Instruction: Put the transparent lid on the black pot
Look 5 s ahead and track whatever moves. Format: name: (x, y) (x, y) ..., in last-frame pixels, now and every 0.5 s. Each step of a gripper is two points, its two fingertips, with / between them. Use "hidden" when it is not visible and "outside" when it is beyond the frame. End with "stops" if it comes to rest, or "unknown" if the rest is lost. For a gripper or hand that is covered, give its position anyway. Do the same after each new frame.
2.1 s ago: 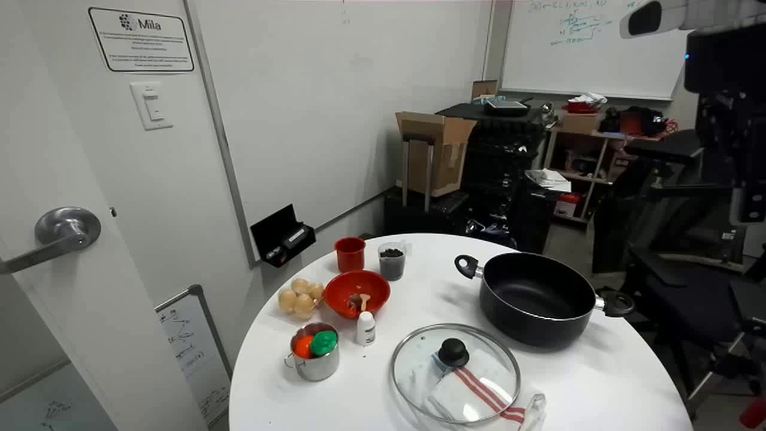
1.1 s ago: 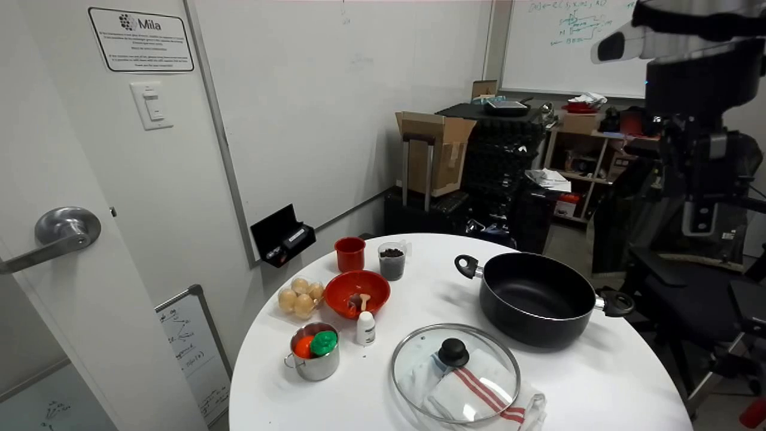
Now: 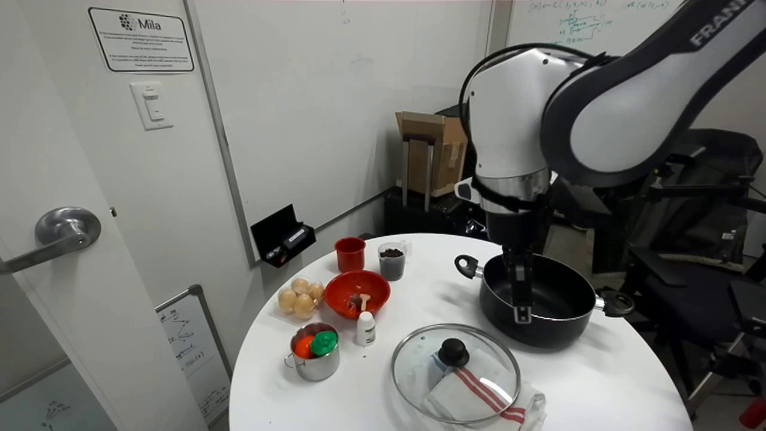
transparent glass lid with black knob: (456, 372) (456, 372) (456, 372) (456, 372) (456, 372) (456, 372) (455, 371) (454, 369) (460, 358) (474, 328) (496, 303)
gripper: (518, 283)/(522, 318) (486, 313)/(490, 348) (470, 332)/(473, 366) (464, 339)/(466, 372) (458, 336)/(459, 368) (454, 336)/(454, 365) (450, 341)/(450, 357) (447, 341)/(447, 357) (454, 329)/(455, 347) (469, 298)/(466, 314) (495, 272)/(489, 286)

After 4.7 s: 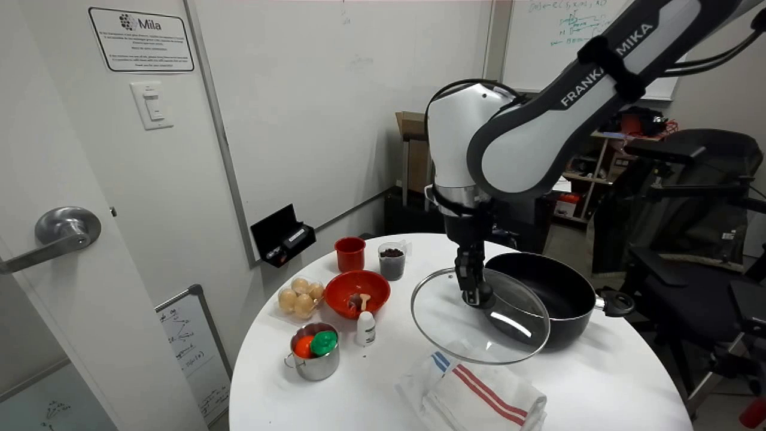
transparent glass lid with black knob: (480, 315) (504, 297) (520, 283) (531, 276) (538, 280) stops
gripper: (477, 286)/(473, 302) (504, 269)/(496, 282) (524, 260)/(512, 267) (535, 256)/(522, 260) (544, 260)/(529, 264) (551, 267)/(535, 270) stops

